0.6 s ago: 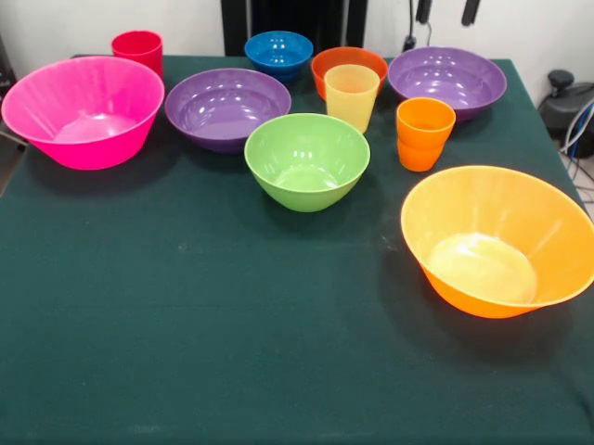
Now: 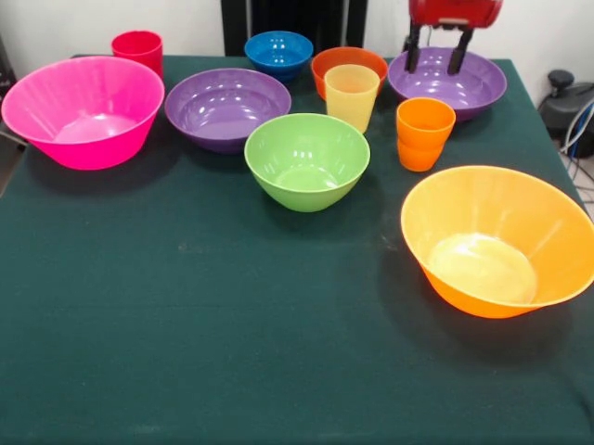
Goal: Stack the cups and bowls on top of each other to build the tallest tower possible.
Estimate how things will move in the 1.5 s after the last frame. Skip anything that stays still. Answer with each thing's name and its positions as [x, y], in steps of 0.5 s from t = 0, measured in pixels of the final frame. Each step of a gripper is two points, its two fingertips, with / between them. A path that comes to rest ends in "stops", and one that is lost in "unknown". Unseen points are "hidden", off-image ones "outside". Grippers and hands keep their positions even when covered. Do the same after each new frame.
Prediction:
gripper: [451, 74]/[420, 73] [447, 101]/[416, 99] [441, 129]/[408, 126] [425, 149]/[391, 145]

